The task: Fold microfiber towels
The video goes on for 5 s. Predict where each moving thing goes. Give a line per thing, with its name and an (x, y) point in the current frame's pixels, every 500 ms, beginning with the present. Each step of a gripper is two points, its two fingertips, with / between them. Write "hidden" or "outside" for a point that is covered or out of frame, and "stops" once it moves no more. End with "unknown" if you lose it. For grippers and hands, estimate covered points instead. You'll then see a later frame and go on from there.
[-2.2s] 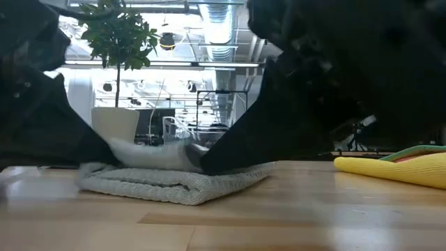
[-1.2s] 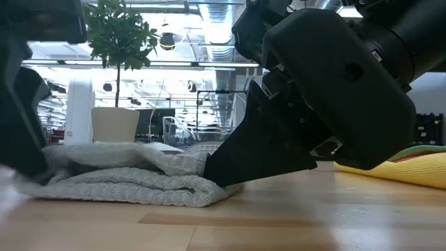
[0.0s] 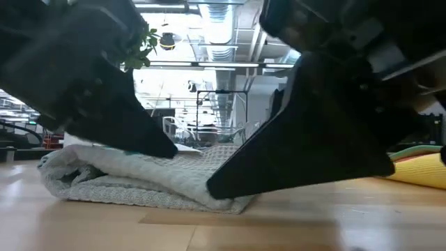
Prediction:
gray waffle-weave towel: (152, 177) (165, 175) (176, 174) (176, 174) (171, 175) (172, 176) (140, 159) (118, 139) (119, 135) (121, 137) (121, 139)
robot's left gripper: (169, 155)/(175, 156) (181, 56)/(185, 52) (139, 88)/(146, 67) (95, 106)/(109, 77) (95, 155)/(113, 138) (96, 154)/(113, 137) (75, 82)/(84, 51) (34, 75)/(38, 42) (9, 78)/(15, 46) (14, 82)/(24, 57) (17, 80)/(28, 55)
robot's right gripper: (212, 182)/(217, 176) (247, 158)/(245, 152) (263, 90)/(263, 92) (211, 154)/(214, 150) (215, 188)/(217, 182) (215, 188)/(215, 187) (175, 115)/(175, 115) (133, 95)/(134, 95) (150, 96)/(150, 96) (142, 115)/(142, 115) (141, 121)/(146, 120)

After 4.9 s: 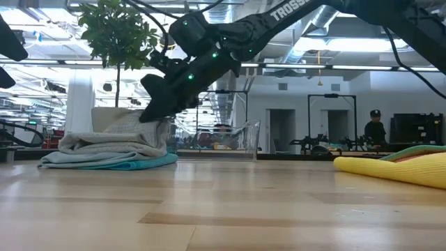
gray waffle-weave towel: (122, 138) (119, 143) (118, 144) (118, 144) (118, 144) (109, 143) (87, 143) (64, 143) (50, 142) stops
pale blue towel: (96, 159) (96, 159) (96, 159) (96, 159) (96, 159) (88, 159) (69, 159) (49, 158) (38, 158) stops
turquoise towel: (129, 162) (129, 162) (129, 162) (129, 162) (129, 162) (120, 162) (99, 162) (77, 161) (64, 161) stops
robot's left gripper: (13, 83)/(24, 58) (56, 68)/(68, 47) (125, 48)/(141, 38) (194, 100)/(206, 96) (185, 131)/(196, 125) (156, 151)/(165, 151) (122, 167)/(130, 172) (86, 147)/(95, 151) (133, 109)/(141, 95) (152, 106)/(160, 90) (181, 97)/(190, 79)
robot's right gripper: (141, 121)/(144, 121) (147, 81)/(158, 83) outside outside/(354, 5) (383, 77)/(383, 82) (389, 85)/(389, 91) (389, 84)/(388, 90) (380, 80)/(380, 85) (366, 115)/(369, 114) (381, 172)/(384, 160) (359, 114)/(359, 114)

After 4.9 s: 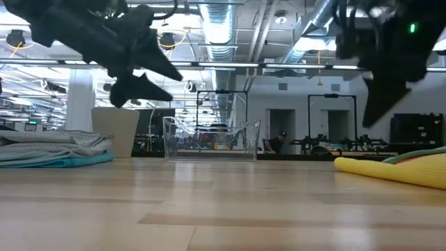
robot's left gripper: (173, 99)/(182, 81) (255, 99)/(263, 81) (338, 118)/(342, 121) (349, 148)/(349, 158) (355, 149)/(353, 164) (348, 147)/(348, 162) (349, 77)/(358, 77) (324, 35)/(328, 24) outside outside outside
robot's right gripper: (366, 129)/(366, 128) outside outside outside outside outside outside outside outside outside outside

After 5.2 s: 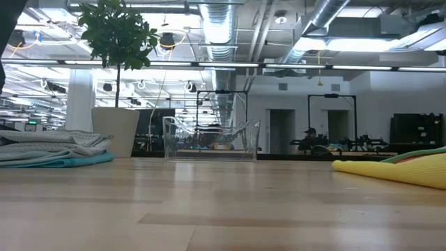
light green towel: (420, 154) (420, 154) (420, 154) (418, 153) (413, 150) (408, 142) (392, 88) (357, 82) (354, 115) (344, 147) (336, 172)
robot's left gripper: outside outside (346, 119)/(340, 126) (373, 145)/(365, 166) (369, 153)/(365, 166) (368, 144)/(368, 145) (305, 56)/(305, 56) (233, 18)/(233, 18) (202, 43)/(202, 43) (177, 79)/(177, 79) (181, 77)/(181, 77)

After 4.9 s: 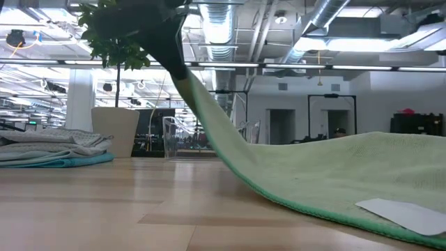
light green towel: (336, 173) (338, 171) (340, 169) (323, 139) (278, 84) (232, 90) (223, 85) (235, 89) (238, 103) (234, 117) (230, 131)
robot's left gripper: (181, 77)/(181, 77) (181, 77)/(181, 77) (181, 77)/(181, 77) (163, 22)/(163, 22) outside outside (131, 19)/(131, 19) (118, 40)/(118, 40) (84, 51)/(84, 51) (111, 82)/(111, 82) (129, 86)/(129, 86)
robot's right gripper: outside outside outside outside outside outside outside (339, 14)/(339, 14) (411, 34)/(411, 34) (349, 55)/(349, 55) (351, 108)/(351, 108)

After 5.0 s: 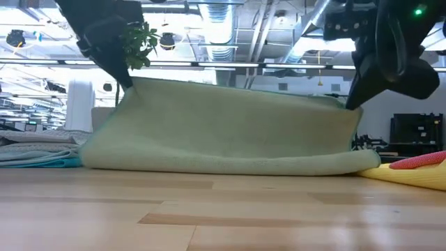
light green towel: (230, 131) (230, 139) (229, 145) (230, 151) (233, 162) (231, 163) (231, 164) (231, 164) (232, 163) (234, 162) (236, 160)
robot's left gripper: (129, 86)/(129, 86) (123, 106)/(123, 106) (135, 114)/(135, 114) (134, 116)/(134, 116) (133, 119)/(136, 117) (140, 106)/(133, 103) (126, 130)/(119, 126) (127, 130)/(120, 126) (129, 128)/(123, 126) (131, 127)/(125, 124) (133, 126)/(128, 123)
robot's right gripper: (351, 108)/(351, 108) (342, 117)/(342, 117) (341, 126)/(341, 124) (341, 142)/(342, 135) (346, 117)/(346, 107) (344, 58)/(341, 61) (299, 152)/(293, 144) (296, 160)/(296, 159) (280, 125)/(279, 124) (287, 172)/(284, 166) (286, 150)/(285, 149)

